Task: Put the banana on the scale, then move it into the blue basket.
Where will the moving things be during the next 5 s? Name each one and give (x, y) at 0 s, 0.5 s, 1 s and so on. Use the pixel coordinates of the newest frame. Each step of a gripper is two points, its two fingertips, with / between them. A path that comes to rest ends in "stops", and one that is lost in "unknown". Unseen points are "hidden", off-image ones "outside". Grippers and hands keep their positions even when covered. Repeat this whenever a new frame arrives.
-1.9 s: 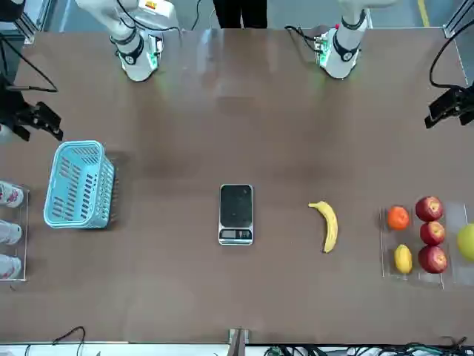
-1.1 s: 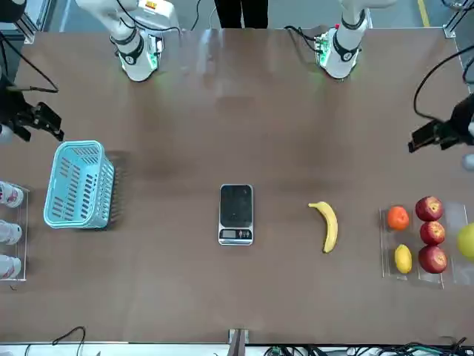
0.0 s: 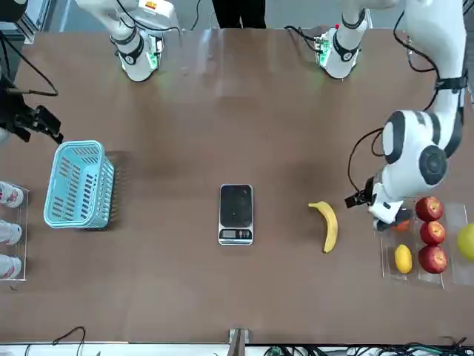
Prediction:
yellow banana: (329, 223) (329, 223) (329, 223) (333, 222) (337, 222) (301, 216) (266, 210) (237, 205) stops
left gripper: (61, 142)/(28, 141) (61, 144)/(28, 142) (64, 145)/(30, 141) (65, 145)/(32, 141) (66, 146)/(33, 141) (66, 146)/(34, 141) (66, 146)/(34, 141) (67, 146)/(34, 142) (67, 146)/(34, 142) (79, 151)/(47, 147) (138, 174)/(113, 173)
right gripper: (347, 206)/(373, 212) (328, 211)/(349, 220) (323, 216)/(338, 222) (327, 215)/(342, 220) (332, 214)/(345, 219) (295, 209)/(309, 213) (259, 203)/(274, 207) (230, 199)/(245, 202) (229, 199)/(246, 203) (240, 196)/(261, 199) (300, 181)/(325, 180)

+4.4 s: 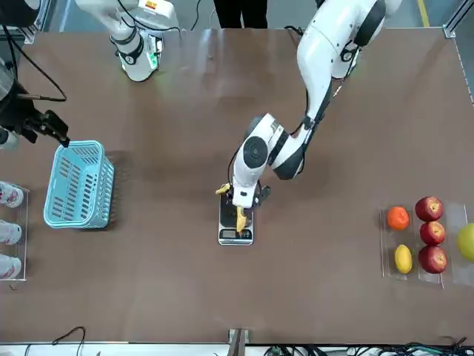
yellow banana: (238, 205) (238, 205) (238, 205) (238, 205) (238, 205) (238, 205) (238, 205) (241, 204) (227, 219) (191, 221) (111, 200)
left gripper: (67, 146)/(34, 142) (126, 169)/(100, 168) (186, 192)/(166, 194) (238, 210)/(221, 215) (250, 207)/(229, 213) (249, 205)/(231, 210) (248, 205)/(233, 209) (247, 204)/(234, 208) (235, 216)/(221, 221) (199, 213)/(186, 218) (118, 189)/(110, 198)
right gripper: (228, 200)/(248, 203) (288, 184)/(312, 184) (348, 169)/(376, 164) (399, 150)/(432, 144) (410, 131)/(446, 132) stops

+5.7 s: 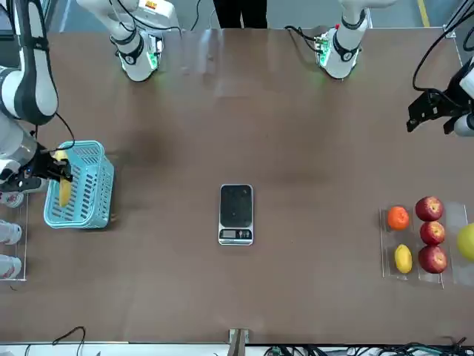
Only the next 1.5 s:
yellow banana: (64, 177) (84, 190) (91, 197) (91, 197)
left gripper: (70, 169)/(70, 179) (77, 168)/(77, 180) (76, 169)/(70, 179) (72, 164)/(41, 163)

